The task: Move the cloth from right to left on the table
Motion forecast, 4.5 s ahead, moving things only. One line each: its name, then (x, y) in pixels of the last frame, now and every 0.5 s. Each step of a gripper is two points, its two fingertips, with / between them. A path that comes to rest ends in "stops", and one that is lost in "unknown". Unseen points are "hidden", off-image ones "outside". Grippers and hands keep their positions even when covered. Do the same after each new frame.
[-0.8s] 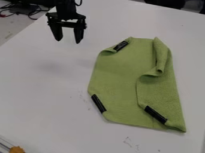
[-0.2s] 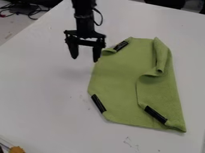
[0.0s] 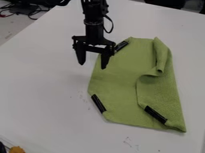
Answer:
green cloth with black tape: (137, 85) (138, 84) (138, 84) (138, 84) (122, 82) (101, 79) (81, 76) (65, 78) (57, 82) (55, 84)
black robot gripper: (82, 65)/(103, 69) (93, 75)/(115, 80) (100, 81)/(121, 87) (100, 82)/(121, 87) (84, 81)/(105, 86) (64, 80)/(85, 83) (45, 80)/(66, 81) (27, 86)/(49, 86) (21, 84)/(45, 84) (30, 74)/(56, 75)

